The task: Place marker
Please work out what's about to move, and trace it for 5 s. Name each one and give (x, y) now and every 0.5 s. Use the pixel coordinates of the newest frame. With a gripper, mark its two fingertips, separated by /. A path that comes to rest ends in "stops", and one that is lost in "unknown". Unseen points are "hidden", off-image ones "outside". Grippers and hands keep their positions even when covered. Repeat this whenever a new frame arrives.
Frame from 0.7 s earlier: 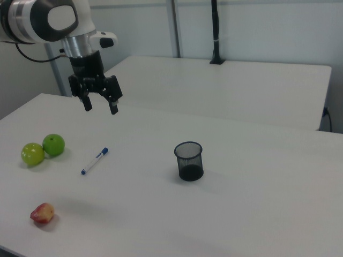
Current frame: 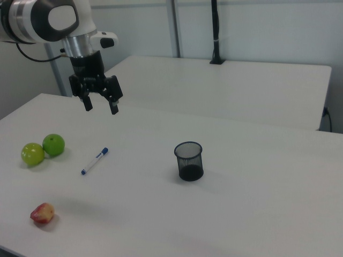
blue and white marker: (95, 161) (95, 161) (95, 161) (95, 161) (95, 161) (95, 161) (95, 161) (95, 161) (95, 157) (94, 144) (108, 130)
gripper: (116, 113)/(92, 110) (114, 104)/(91, 100) (105, 108)/(84, 105) (108, 127)/(89, 124) (111, 142)/(93, 139) (108, 152)/(92, 150) (107, 154)/(97, 152) (106, 156)/(101, 155) (105, 155)/(102, 155) (105, 140)/(102, 139) (112, 121)/(109, 120)

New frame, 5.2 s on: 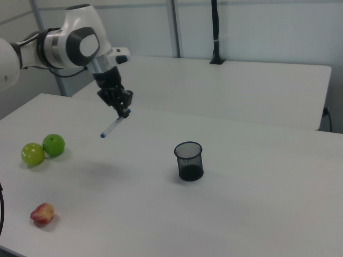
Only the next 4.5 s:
blue and white marker: (116, 123) (143, 122) (171, 120) (189, 124) (191, 136) (191, 143) (190, 149) (189, 154) stops
gripper: (126, 117)/(123, 116) (168, 116)/(164, 115) (192, 102)/(188, 101) (200, 111)/(196, 110) (203, 125)/(199, 124) (202, 130)/(198, 129) (206, 131)/(192, 128) (208, 130)/(187, 125) (196, 121)/(176, 117) (159, 110)/(138, 108)

